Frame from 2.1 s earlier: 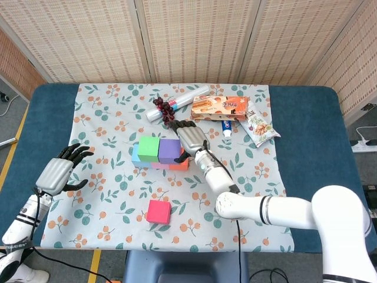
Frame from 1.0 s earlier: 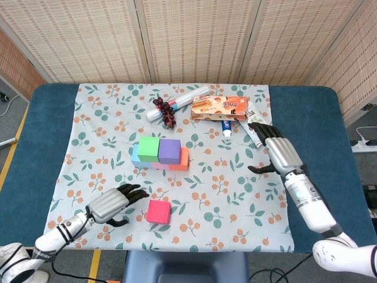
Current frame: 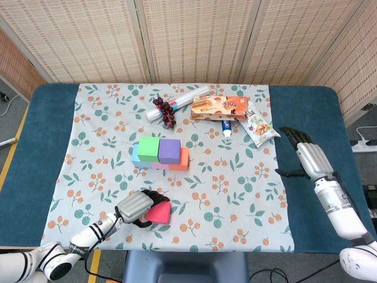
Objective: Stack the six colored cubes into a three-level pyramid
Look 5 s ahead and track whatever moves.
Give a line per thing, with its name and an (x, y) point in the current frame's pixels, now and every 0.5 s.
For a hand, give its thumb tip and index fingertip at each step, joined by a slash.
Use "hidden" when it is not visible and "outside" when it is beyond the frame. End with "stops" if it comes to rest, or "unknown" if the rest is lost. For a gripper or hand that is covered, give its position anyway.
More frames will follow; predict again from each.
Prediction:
red cube: (158, 212) (159, 203) (150, 160) (154, 142) (159, 141) stops
left robot hand: (151, 223)/(170, 200) (152, 215)/(168, 191) (144, 173)/(158, 144) (147, 154)/(162, 125) (153, 151)/(167, 124) (149, 152)/(165, 126) (150, 152)/(166, 127) stops
right robot hand: (275, 170)/(279, 128) (278, 170)/(283, 127) (282, 169)/(290, 126) (288, 168)/(298, 124) (289, 168)/(299, 125) (289, 168)/(300, 125) (288, 167)/(300, 124) stops

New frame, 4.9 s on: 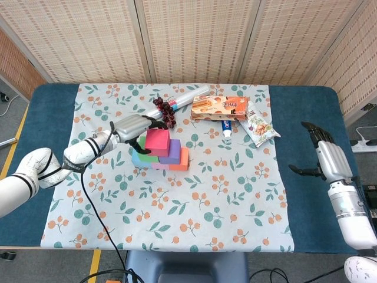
left robot hand: (151, 151)/(168, 127) (148, 152)/(168, 125) (148, 153)/(168, 123) (120, 147)/(132, 114) (101, 162)/(111, 131) (110, 183)/(114, 156) (122, 183)/(123, 159) (125, 183)/(126, 160) (128, 184)/(129, 160) (129, 184)/(130, 160) (127, 182)/(128, 156)
right robot hand: (289, 165)/(301, 123) (289, 165)/(302, 123) (290, 165)/(302, 122) (282, 166)/(290, 123) (259, 169)/(258, 130) (230, 172)/(221, 141) (217, 176)/(207, 150) (204, 177)/(194, 153) (199, 176)/(188, 152) (200, 176)/(188, 152) (201, 174)/(189, 148)

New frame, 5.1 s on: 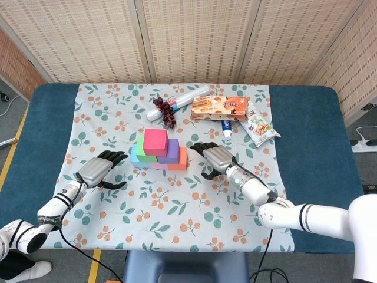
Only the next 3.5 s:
left robot hand: (126, 182)/(128, 156) (131, 183)/(134, 156) (133, 183)/(136, 157) (134, 184)/(136, 158) (128, 182)/(129, 155) (100, 177)/(101, 147) (62, 187)/(60, 153) (45, 204)/(40, 170)
right robot hand: (201, 173)/(190, 147) (193, 175)/(181, 148) (191, 175)/(179, 149) (191, 175)/(179, 149) (200, 170)/(189, 143) (229, 161)/(221, 130) (278, 170)/(279, 136) (312, 191)/(319, 156)

